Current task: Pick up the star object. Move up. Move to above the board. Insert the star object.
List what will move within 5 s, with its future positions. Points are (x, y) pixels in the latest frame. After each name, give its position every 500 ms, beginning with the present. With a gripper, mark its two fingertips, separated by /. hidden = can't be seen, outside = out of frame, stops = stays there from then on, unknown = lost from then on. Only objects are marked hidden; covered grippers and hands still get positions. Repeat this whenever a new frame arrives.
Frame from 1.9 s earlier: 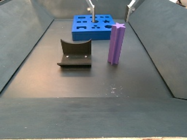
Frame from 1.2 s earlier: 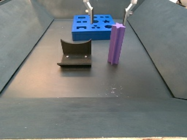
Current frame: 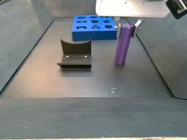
purple star peg: (124, 44) (124, 45) (122, 45) (124, 35) (124, 26) (122, 18) (122, 11) (121, 5) (113, 1) hidden hidden
gripper: (120, 36)/(131, 37) (120, 37)/(131, 37) (118, 36)/(129, 37) (120, 27)/(131, 27) (120, 13)/(132, 15) outside outside outside outside outside outside

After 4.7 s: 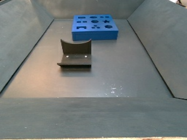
purple star peg: hidden hidden (104, 4) (106, 5) (107, 6) (108, 7) (107, 7) (107, 8) (108, 9) stops

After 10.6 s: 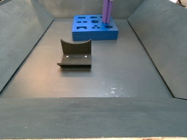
gripper: outside outside outside outside outside outside/(109, 1) (107, 1)/(108, 3) (108, 1)/(108, 3) (106, 3)/(107, 6) (106, 4)/(107, 6) (104, 6)/(105, 9)

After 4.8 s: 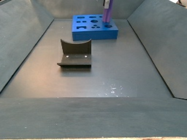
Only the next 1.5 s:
purple star peg: (108, 13) (105, 14) (103, 15) (106, 14)
gripper: (105, 6)/(106, 8) (102, 8)/(104, 11) (100, 10)/(101, 12) (102, 9)/(104, 12)

